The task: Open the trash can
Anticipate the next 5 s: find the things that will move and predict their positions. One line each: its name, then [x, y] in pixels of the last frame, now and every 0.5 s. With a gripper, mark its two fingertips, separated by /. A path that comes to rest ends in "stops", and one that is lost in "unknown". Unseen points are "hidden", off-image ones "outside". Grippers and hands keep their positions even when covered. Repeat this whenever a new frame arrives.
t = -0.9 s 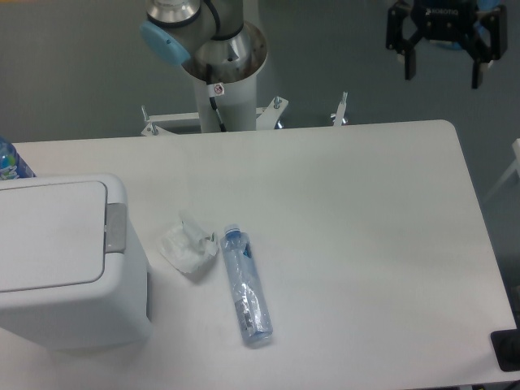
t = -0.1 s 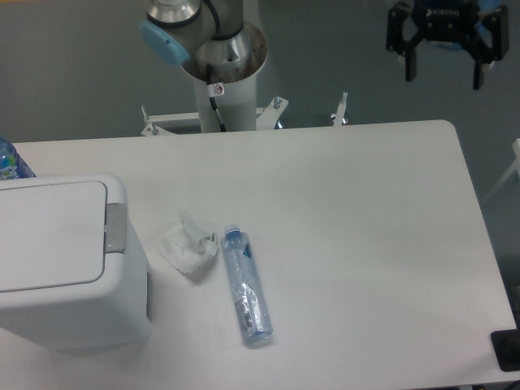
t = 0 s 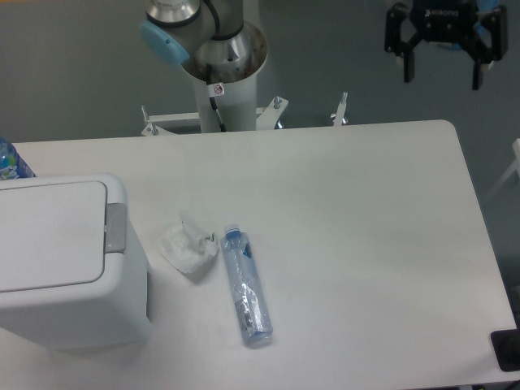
gripper: [467, 112]/[405, 103] [429, 130]/[363, 127] [373, 170]/[306, 169] [296, 218]/[229, 216] [239, 237]/[173, 234] [213, 245]/[147, 244] [195, 246]/[131, 243] [191, 248]/[127, 245] [188, 252]/[124, 249] stops

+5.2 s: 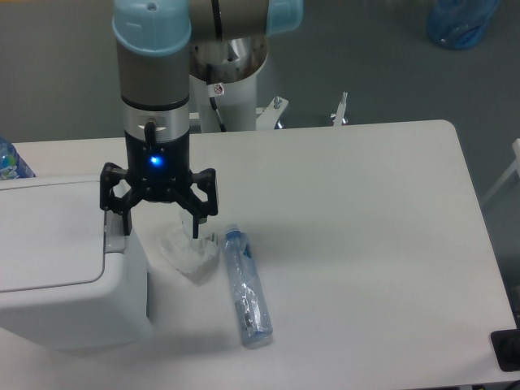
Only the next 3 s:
gripper: [188, 255]/[125, 251] [187, 253]/[123, 249] [179, 251]/[115, 247] [178, 253]/[115, 249] [178, 254]/[115, 250] [185, 254]/[119, 250] [269, 237]/[206, 234]

